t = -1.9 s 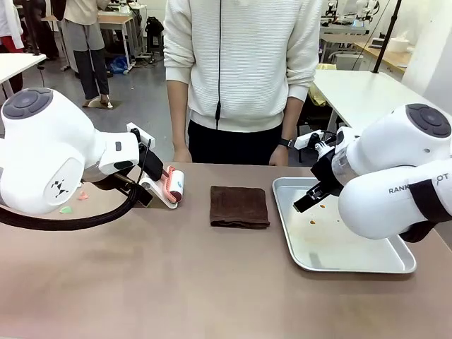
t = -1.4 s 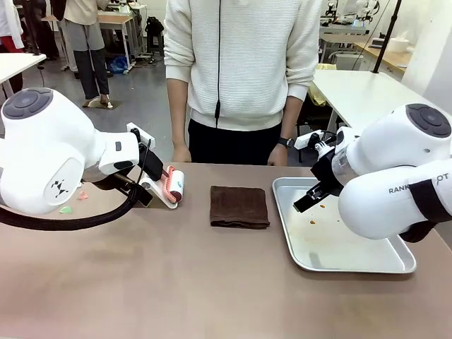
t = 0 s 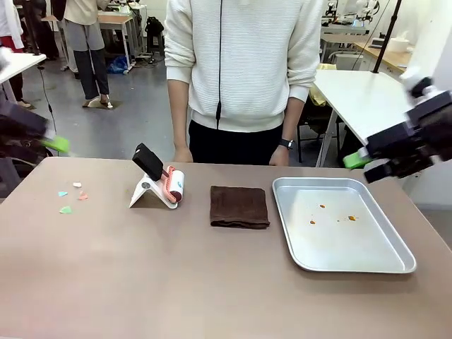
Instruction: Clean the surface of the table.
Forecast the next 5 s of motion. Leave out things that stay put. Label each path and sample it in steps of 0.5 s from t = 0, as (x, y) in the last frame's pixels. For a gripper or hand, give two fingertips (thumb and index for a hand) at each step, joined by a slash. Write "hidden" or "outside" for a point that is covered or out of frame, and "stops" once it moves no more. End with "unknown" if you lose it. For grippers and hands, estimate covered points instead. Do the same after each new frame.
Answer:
robot's left gripper: (73, 153)/(48, 164) outside outside outside outside (37, 118)/(28, 147) (115, 125)/(89, 147) (131, 150)/(102, 165) (133, 151)/(103, 167) (140, 150)/(112, 166) (147, 150)/(122, 166)
robot's right gripper: (363, 181)/(343, 166) (407, 182)/(406, 153) (404, 202)/(414, 170) (402, 204)/(410, 173) (403, 203)/(411, 173) (366, 189)/(356, 167) (307, 190)/(283, 176) (278, 203)/(249, 188) (277, 205)/(248, 190) (283, 199)/(253, 187) (268, 196)/(239, 186)

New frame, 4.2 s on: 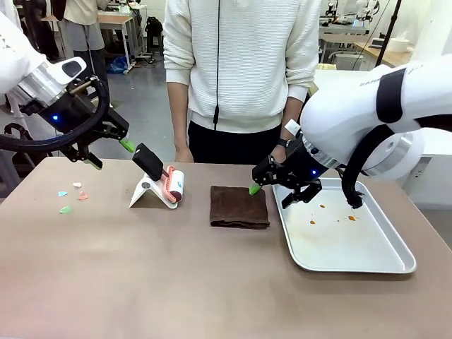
pink lint roller with black handle: (162, 174) (162, 174) (162, 174) (162, 174) (162, 174) (162, 174) (162, 174) (163, 174) (164, 173) (167, 160) (153, 149)
brown cloth: (239, 207) (239, 207) (239, 207) (239, 207) (239, 207) (239, 207) (239, 207) (238, 207) (237, 208) (237, 202) (252, 191)
robot's left gripper: (133, 151)/(104, 167) (142, 150)/(116, 166) (153, 148)/(128, 165) (160, 151)/(135, 167) (160, 152)/(135, 168) (160, 151)/(135, 167) (153, 159)/(148, 162) (154, 158)/(148, 161) (154, 158)/(148, 161) (155, 146)/(150, 150) (140, 134)/(136, 139)
robot's right gripper: (281, 206)/(251, 192) (276, 195)/(247, 184) (266, 200)/(237, 192) (266, 204)/(237, 198) (269, 208)/(240, 204) (267, 207)/(242, 203) (260, 207)/(246, 205) (252, 206)/(248, 206) (251, 206)/(248, 206) (243, 193)/(240, 192) (255, 172)/(254, 170)

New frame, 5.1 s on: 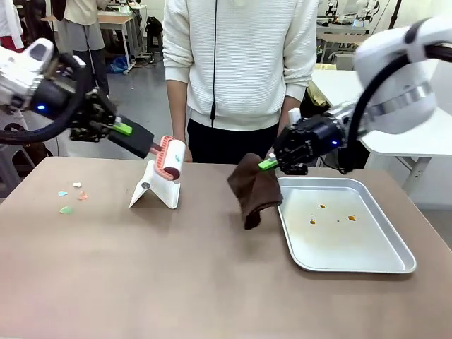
pink lint roller with black handle: (150, 147) (78, 155) (48, 172) (18, 188) (0, 198) stops
brown cloth: (255, 189) (285, 214) (338, 216) (391, 217) (423, 219) (423, 219) (423, 219) (423, 219) (417, 217) (402, 213) (387, 210)
hand on the right: (266, 164)/(273, 170) (266, 164)/(273, 170) (265, 164)/(272, 170) (265, 163)/(271, 170) (264, 163)/(271, 169) (265, 162)/(271, 169) (275, 148)/(276, 153) (289, 143)/(301, 151) (298, 145)/(324, 158) stops
robot's left gripper: (130, 133)/(126, 139) (44, 143)/(45, 150) outside outside outside stops
robot's right gripper: (262, 172)/(261, 169) (292, 194)/(291, 190) (361, 157)/(361, 154) (437, 200)/(438, 196) (438, 204)/(439, 201) (438, 204)/(439, 200) (438, 204)/(439, 200) (438, 204)/(439, 200) (438, 204)/(439, 200) (428, 202)/(428, 199) (396, 195)/(395, 193)

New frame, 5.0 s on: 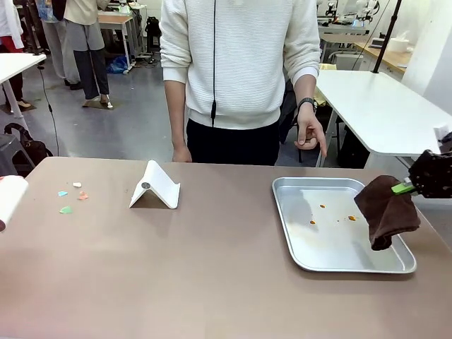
brown cloth: (387, 210) (382, 207) (369, 216) (355, 216) (341, 219) (332, 223) (328, 226) (328, 221) (327, 212) (332, 211) (347, 212)
hand on the left: (191, 162)/(184, 169) (190, 162)/(184, 169) (189, 163)/(183, 169) (187, 163)/(180, 170) (180, 164)/(174, 170) (174, 164)/(168, 171) (170, 165)/(164, 171) (169, 164)/(164, 171) (178, 163)/(172, 169) (190, 163)/(183, 169) (199, 163)/(192, 169)
hand on the right: (300, 144)/(325, 157) (301, 144)/(325, 157) (299, 144)/(323, 157) (289, 145)/(308, 156) (261, 147)/(258, 151) (266, 159)/(269, 163) (269, 164)/(274, 167) (268, 163)/(273, 167) (267, 163)/(272, 168) (270, 164)/(275, 169) (277, 165)/(282, 170)
robot's right gripper: (396, 195)/(395, 193) (387, 194)/(385, 192) (364, 204)/(362, 203) (341, 207)/(339, 205) (326, 211)/(324, 210) (313, 224)/(312, 222) (318, 235)/(316, 235) (316, 220)/(314, 218) (317, 196)/(316, 195) (331, 207)/(329, 205) (353, 211)/(351, 209)

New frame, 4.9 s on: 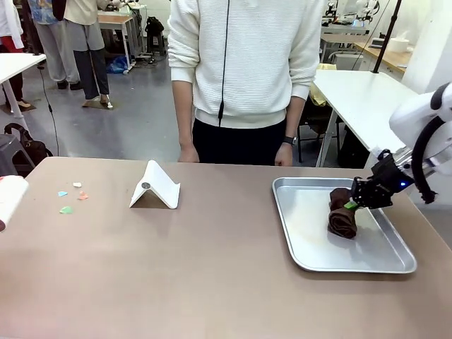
pink lint roller with black handle: (0, 198) (0, 198) (0, 198) (0, 198) (0, 198) (0, 198) (0, 198) (0, 198) (1, 204) (5, 201) (11, 196)
brown cloth: (343, 213) (367, 209) (392, 204) (426, 199) (430, 195) stops
hand on the left: (198, 163)/(191, 169) (204, 163)/(197, 169) (210, 163)/(204, 169) (197, 164)/(191, 170) (197, 164)/(191, 171) (198, 165)/(192, 171) (199, 165)/(193, 172) (198, 165)/(192, 171) stops
hand on the right: (275, 165)/(281, 170) (281, 165)/(287, 171) (286, 166)/(292, 171) (276, 166)/(282, 172) (275, 167)/(281, 173) (277, 167)/(283, 173) (278, 167)/(284, 174) (278, 167)/(284, 174) (280, 167)/(286, 173) stops
robot's right gripper: (348, 211)/(346, 209) (362, 195)/(361, 194) (399, 187)/(401, 184) outside outside stops

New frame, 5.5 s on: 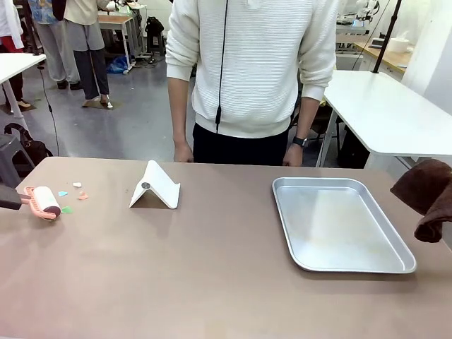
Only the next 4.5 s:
pink lint roller with black handle: (23, 201) (27, 200) (41, 194) (61, 185) (73, 181) (67, 174) (46, 179) (17, 192) (0, 204) (0, 202)
green paper scrap: (66, 210) (66, 210) hidden (85, 190) hidden (88, 177) (65, 185) (28, 199) (4, 211) (4, 208)
blue paper scrap: (63, 194) (63, 194) hidden (82, 174) (96, 173) (89, 166) (65, 166) (34, 171) (11, 181) (11, 177)
hand on the left: (192, 160)/(187, 165) (193, 132)/(192, 138) outside outside outside (191, 155)/(190, 160) (193, 157)/(190, 162) (194, 161)/(189, 167) (197, 165)/(191, 171) (196, 165)/(190, 171)
hand on the right: (284, 163)/(290, 168) (291, 128)/(291, 133) outside outside outside (287, 150)/(291, 157) (286, 155)/(291, 161) (284, 162)/(290, 168) (280, 167)/(287, 172) (280, 167)/(286, 172)
robot's left gripper: outside outside (15, 189)/(10, 196) (38, 176)/(34, 183) (54, 169)/(50, 176) (54, 167)/(49, 173) (11, 133)/(9, 141) outside outside outside

